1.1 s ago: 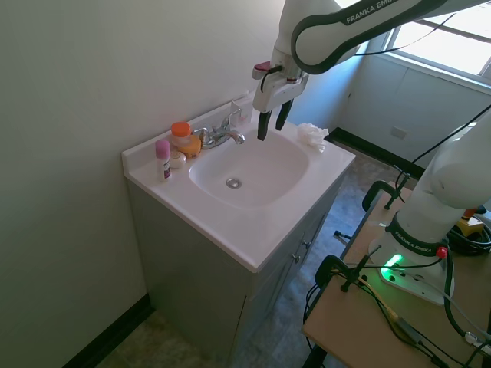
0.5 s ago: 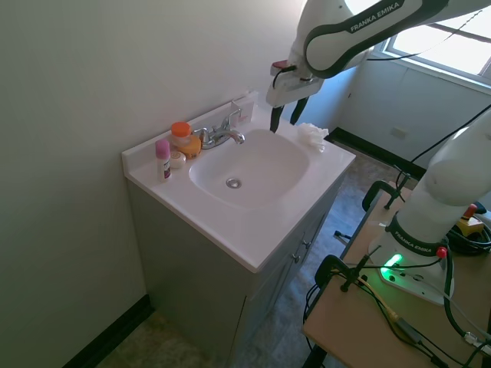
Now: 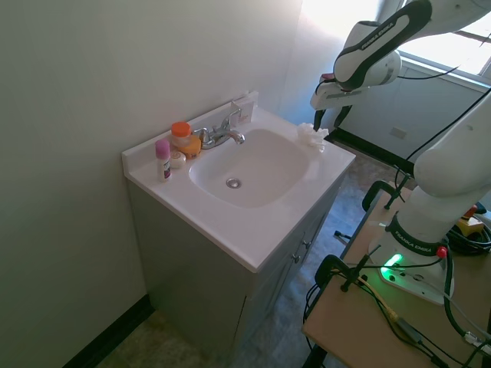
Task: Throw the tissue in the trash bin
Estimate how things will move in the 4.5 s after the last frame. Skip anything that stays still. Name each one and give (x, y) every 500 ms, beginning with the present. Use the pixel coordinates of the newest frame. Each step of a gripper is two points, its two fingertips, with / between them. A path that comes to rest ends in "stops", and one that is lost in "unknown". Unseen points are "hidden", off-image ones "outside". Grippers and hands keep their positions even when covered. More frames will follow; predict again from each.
robot gripper: (315, 130)/(336, 127) (305, 135)/(325, 133) (304, 135)/(321, 132) (309, 133)/(320, 130) (315, 129)/(322, 127) (314, 132)/(319, 132) (312, 135)/(317, 135) (310, 135)/(318, 136) (307, 133)/(321, 135) (311, 128)/(328, 129)

